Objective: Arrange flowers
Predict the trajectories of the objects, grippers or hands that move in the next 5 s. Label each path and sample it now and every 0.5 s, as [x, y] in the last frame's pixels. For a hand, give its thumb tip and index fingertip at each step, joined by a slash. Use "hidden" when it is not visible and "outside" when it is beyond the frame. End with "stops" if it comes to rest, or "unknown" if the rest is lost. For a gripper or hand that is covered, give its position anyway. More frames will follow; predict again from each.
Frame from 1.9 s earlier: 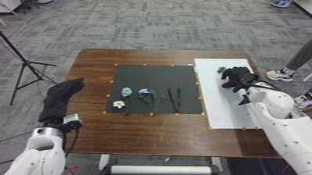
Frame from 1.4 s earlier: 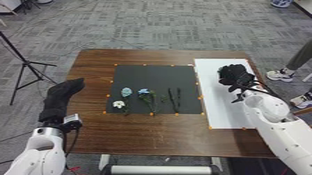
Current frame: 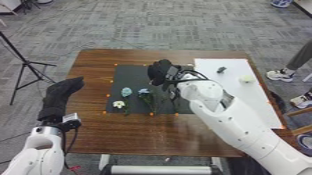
pink flower head: [154, 83] [155, 86] [156, 89] stops
right black-gloved robot hand: [153, 84]/[150, 79] [154, 87]/[152, 82] [155, 91]/[154, 84] [156, 89]/[157, 83] [157, 85]/[159, 79] [181, 70]/[183, 59] [222, 62]/[225, 47] [242, 77]/[246, 64] [245, 84]/[248, 74] [247, 83]/[249, 76] [243, 82]/[245, 75]

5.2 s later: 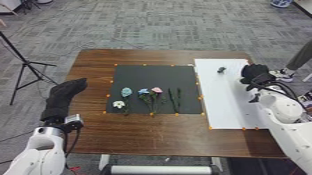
large cream flower head: [243, 76] [218, 57] [180, 71] [172, 80] [174, 85] stops
right black-gloved robot hand: [241, 81]/[242, 74] [218, 59]/[219, 52] [180, 73]/[179, 66] [172, 82]/[170, 75] [174, 86]/[171, 79] [175, 86]/[173, 78] [177, 84]/[176, 76] [187, 73]/[186, 63] [206, 69]/[207, 57] [216, 74]/[217, 62] [220, 72]/[221, 66]

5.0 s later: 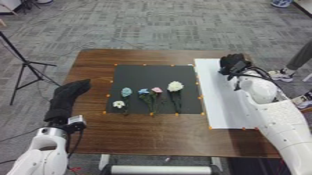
dark teal flower head: [222, 70] hidden hidden hidden hidden hidden hidden hidden [187, 98] stops
right black-gloved robot hand: [220, 72]/[221, 66] [221, 78]/[220, 71] [218, 71]/[217, 66] [212, 72]/[211, 67] [201, 83]/[201, 77] [190, 94]/[191, 88] [183, 100]/[184, 94] [182, 99]/[181, 93] [181, 98]/[179, 92] [186, 86]/[188, 80] [208, 73]/[208, 63]

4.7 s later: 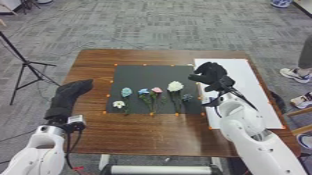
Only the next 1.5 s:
left black-gloved robot hand: [92, 87]/[92, 80] [89, 86]/[89, 80] [82, 74]/[78, 67] [85, 74]/[83, 67]
right black-gloved robot hand: [189, 77]/[195, 72] [220, 70]/[217, 56] [256, 72]/[240, 55] [271, 82]/[238, 70]

